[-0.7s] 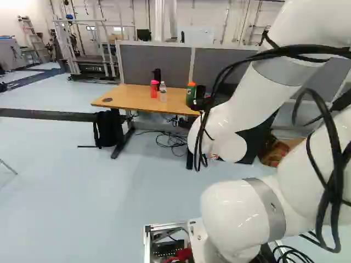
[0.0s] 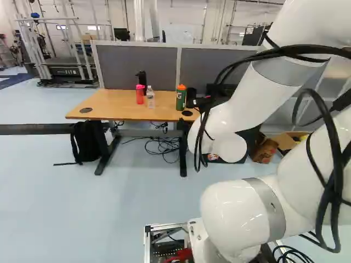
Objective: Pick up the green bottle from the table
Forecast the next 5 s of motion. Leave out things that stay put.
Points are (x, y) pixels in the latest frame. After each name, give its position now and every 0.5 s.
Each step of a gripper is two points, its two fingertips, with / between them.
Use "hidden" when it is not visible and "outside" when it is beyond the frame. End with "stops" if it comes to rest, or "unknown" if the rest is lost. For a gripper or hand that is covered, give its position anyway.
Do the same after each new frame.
green bottle with orange cap: (181, 98) (182, 103) (183, 108) (184, 112) (188, 112) (191, 113) (193, 113) hidden hidden hidden hidden
robot's right gripper: (179, 117)/(203, 116) (179, 117)/(203, 116) (179, 117)/(203, 116) (179, 117)/(203, 116) (179, 117)/(203, 116) (178, 117)/(202, 116) (181, 114)/(204, 114) (180, 113)/(203, 113) (178, 113)/(199, 113) (176, 117)/(196, 116) (177, 117)/(196, 116)

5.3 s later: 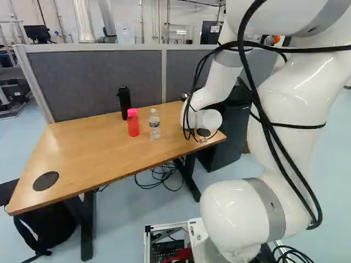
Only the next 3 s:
green bottle with orange cap: hidden hidden (188, 115) (191, 117) (193, 118) (195, 118) (196, 118)

